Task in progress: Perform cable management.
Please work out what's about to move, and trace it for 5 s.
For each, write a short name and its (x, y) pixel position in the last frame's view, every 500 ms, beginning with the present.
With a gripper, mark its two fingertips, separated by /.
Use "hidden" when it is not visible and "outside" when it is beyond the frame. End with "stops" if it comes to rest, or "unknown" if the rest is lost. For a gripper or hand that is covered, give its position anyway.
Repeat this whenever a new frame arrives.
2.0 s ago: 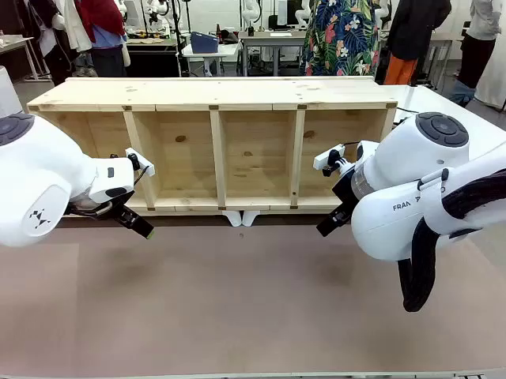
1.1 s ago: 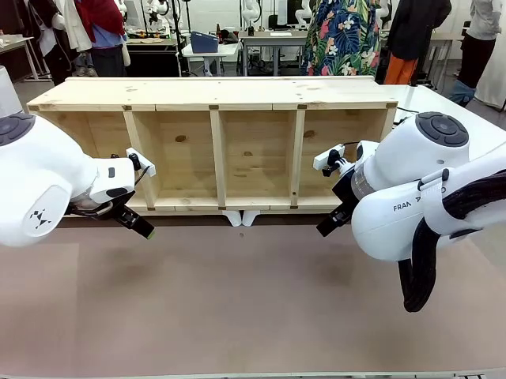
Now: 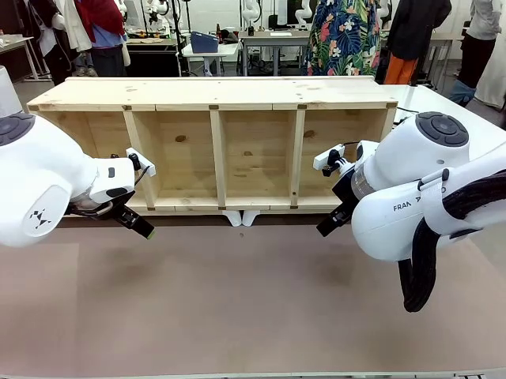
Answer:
robot's left gripper: (153, 236)/(127, 219) (153, 236)/(127, 219) (130, 205)/(100, 191) (88, 168)/(52, 154) (17, 141)/outside outside outside stops
robot's right gripper: (348, 215)/(322, 233) (348, 214)/(322, 233) (363, 196)/(334, 213) (392, 164)/(355, 182) (457, 135)/(405, 154) (504, 135)/(442, 149) stops

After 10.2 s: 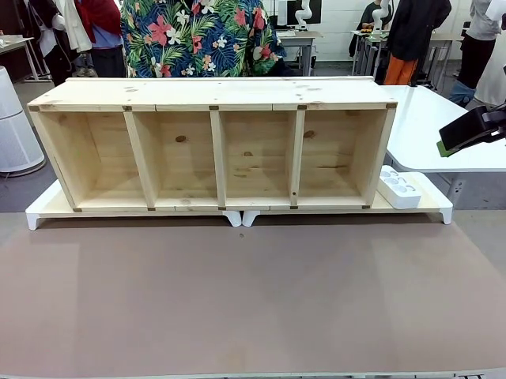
black power cable with plug: hidden hidden hidden hidden (174, 229) (168, 248) (159, 266) (150, 281) (145, 282) stops

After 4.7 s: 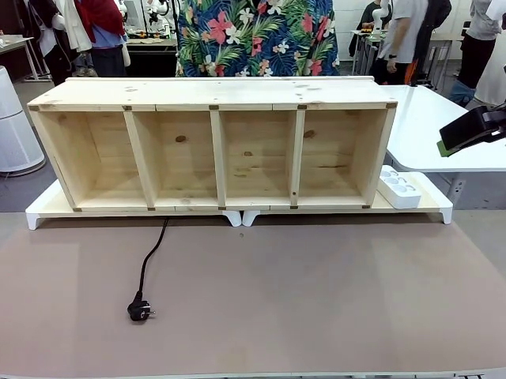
robot's right gripper: (504, 138)/(444, 149) (467, 152)/(411, 166) (371, 165)/(322, 174) (300, 170)/(251, 171) (259, 188)/(213, 191) (240, 212)/(198, 214) (213, 220)/(172, 222) (212, 219)/(170, 222) (213, 219)/(172, 221) (204, 223)/(162, 226) (160, 253)/(117, 252)

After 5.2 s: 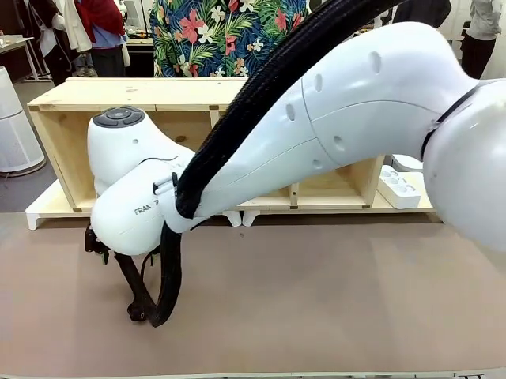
robot's right gripper: (152, 263)/(108, 262) (147, 280)/(103, 284) (145, 288)/(101, 295) (150, 289)/(107, 295) (149, 296)/(109, 299) (148, 300)/(124, 301) (140, 300)/(138, 301) stops

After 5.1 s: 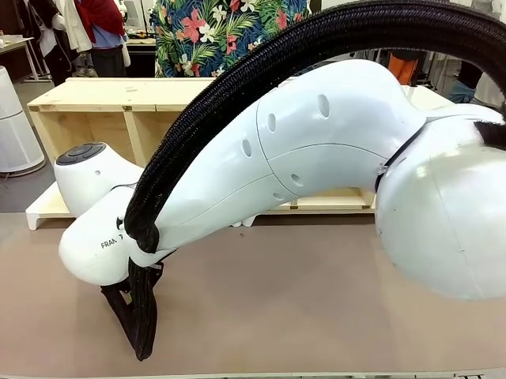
black power cable with plug: (145, 282) (145, 282) (149, 287) (168, 304) hidden hidden hidden hidden hidden hidden (342, 241)
robot's right gripper: (143, 300)/(136, 300) (143, 300)/(136, 300) (147, 308)/(141, 308) (178, 327)/(171, 327) (228, 339)/(221, 338) (265, 337)/(258, 337) (268, 337)/(261, 336) (274, 340)/(267, 339) (325, 350)/(317, 349) (348, 312)/(340, 310) (418, 253)/(410, 250)

